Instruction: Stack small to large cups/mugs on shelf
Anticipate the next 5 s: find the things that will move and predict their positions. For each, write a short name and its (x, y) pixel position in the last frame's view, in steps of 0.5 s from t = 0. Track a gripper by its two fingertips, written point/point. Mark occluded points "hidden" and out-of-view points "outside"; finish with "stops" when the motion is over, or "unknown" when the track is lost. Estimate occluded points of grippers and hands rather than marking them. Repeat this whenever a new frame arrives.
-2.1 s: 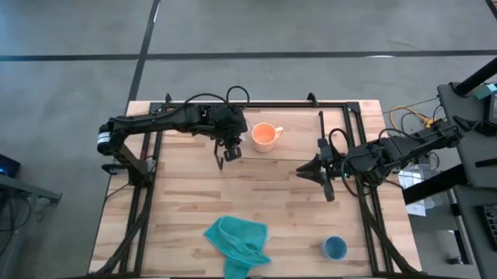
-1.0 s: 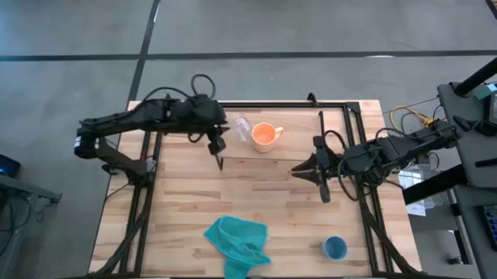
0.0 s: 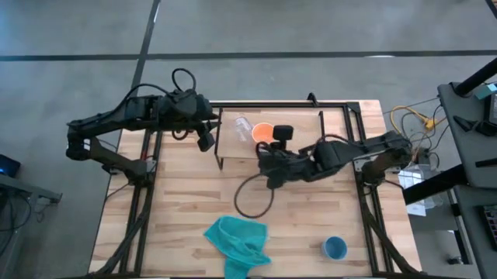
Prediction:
robot's left gripper: (220, 118)/(221, 122) (217, 120)/(218, 125) (217, 121)/(218, 125) (217, 121)/(219, 125) (219, 118)/(221, 122) (224, 122)/(226, 126) (223, 119)/(225, 123) (227, 114)/(229, 118) (231, 113)/(233, 117) (229, 104)/(231, 107) (226, 100)/(228, 103)
robot's right gripper: (261, 150)/(261, 147) (266, 146)/(267, 140) (266, 149)/(267, 141) (253, 155)/(254, 148) (245, 160)/(246, 154) (247, 156)/(248, 150) (244, 147)/(244, 142) (245, 147)/(246, 141) (246, 145)/(246, 139) (242, 140)/(242, 134) (243, 138)/(244, 131)

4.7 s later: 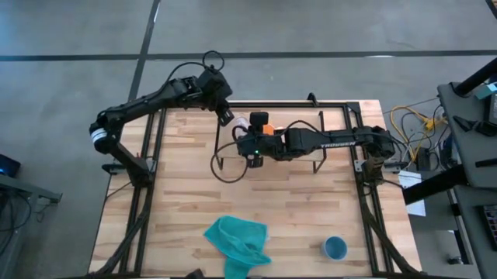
orange mug: (265, 137) (269, 137) (273, 137) stops
robot's left gripper: (228, 103)/(230, 106) (226, 99)/(228, 102) (232, 104)/(234, 107) (233, 100)/(234, 103) (233, 102)/(235, 104) (233, 104)/(235, 106) (232, 107)/(233, 109) (236, 114)/(237, 116) (237, 116)/(239, 119) (237, 117)/(239, 120) (236, 113)/(237, 116)
robot's right gripper: (243, 138)/(244, 131) (245, 140)/(245, 133) (246, 138)/(246, 132) (246, 135)/(246, 129) (245, 135)/(246, 129) (243, 135)/(243, 129) (242, 135)/(243, 129) (242, 135)/(243, 129) (242, 134)/(243, 130) (240, 127)/(240, 127) (244, 126)/(244, 126)

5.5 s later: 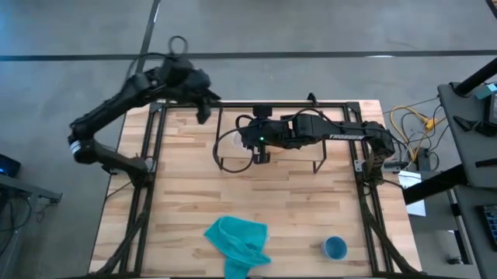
clear plastic cup: (243, 139) (248, 145) (252, 151) (260, 173) (263, 183) (259, 175) (252, 159) (245, 143) stops
robot's left gripper: (221, 99)/(223, 103) (211, 104)/(212, 108) (223, 117)/(223, 121) (214, 119)/(213, 124) (214, 124)/(214, 128) (214, 123)/(214, 128) (215, 123)/(214, 127) (214, 123)/(213, 127) (214, 123)/(213, 127) (220, 128)/(220, 132) (228, 130)/(229, 134)
robot's right gripper: (248, 131)/(248, 131) (246, 131)/(246, 131) (249, 139)/(249, 139) (260, 172)/(260, 172) (265, 178)/(265, 178) (257, 167)/(257, 167) (248, 154)/(248, 154) (238, 139)/(238, 139) (245, 127)/(245, 127) stops

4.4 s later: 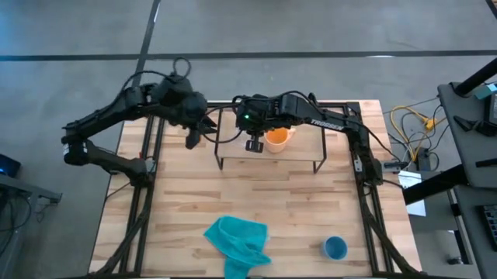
robot's left gripper: (216, 127)/(216, 131) (227, 130)/(227, 134) (231, 133)/(232, 136) (235, 135)/(235, 138) (237, 135)/(237, 139) (237, 138)/(238, 141) (238, 137)/(238, 140) (237, 136)/(238, 140) (232, 137)/(233, 140) (222, 126)/(223, 130) (205, 117)/(205, 121)
robot's right gripper: (248, 127)/(248, 127) (248, 128)/(248, 128) (248, 128)/(248, 128) (248, 129)/(248, 129) (248, 129)/(248, 129) (245, 129)/(245, 129) (245, 127)/(245, 127) (245, 128)/(245, 125) (241, 124)/(241, 120) (263, 121)/(264, 117) (285, 142)/(285, 139)

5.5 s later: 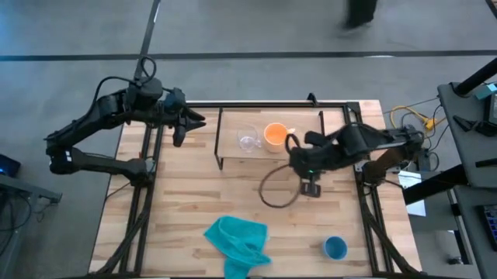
blue cup: (334, 248) (334, 248) (334, 248) (334, 248) (334, 248) (334, 248) (334, 248) (334, 248) (334, 247) (334, 242) (323, 204)
robot's left gripper: (205, 119)/(206, 123) (207, 119)/(207, 123) (213, 118)/(214, 122) (221, 123)/(221, 126) (230, 131)/(230, 135) (225, 129)/(225, 133) (222, 128)/(222, 132) (220, 130)/(220, 134) stops
robot's right gripper: (297, 171)/(298, 167) (316, 175)/(317, 172) (327, 187)/(327, 184) (340, 202)/(339, 199) (344, 211)/(343, 208) (340, 225)/(338, 218) (336, 239)/(334, 231) (334, 241)/(332, 234) (331, 238)/(330, 233) (332, 234)/(332, 233) (327, 190)/(327, 190)

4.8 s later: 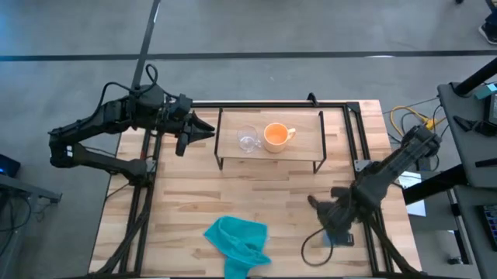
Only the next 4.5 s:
blue cup: (335, 236) (310, 167) (310, 152) (310, 140) (314, 138) (315, 140) (312, 140) stops
robot's right gripper: (335, 226)/(335, 226) (319, 159)/(319, 159) (317, 130)/(317, 130) (318, 130)/(318, 130) (320, 128)/(320, 128) (320, 132)/(320, 132) (316, 129)/(316, 129) (312, 132)/(312, 129) (312, 131)/(313, 126) (308, 119)/(309, 114)

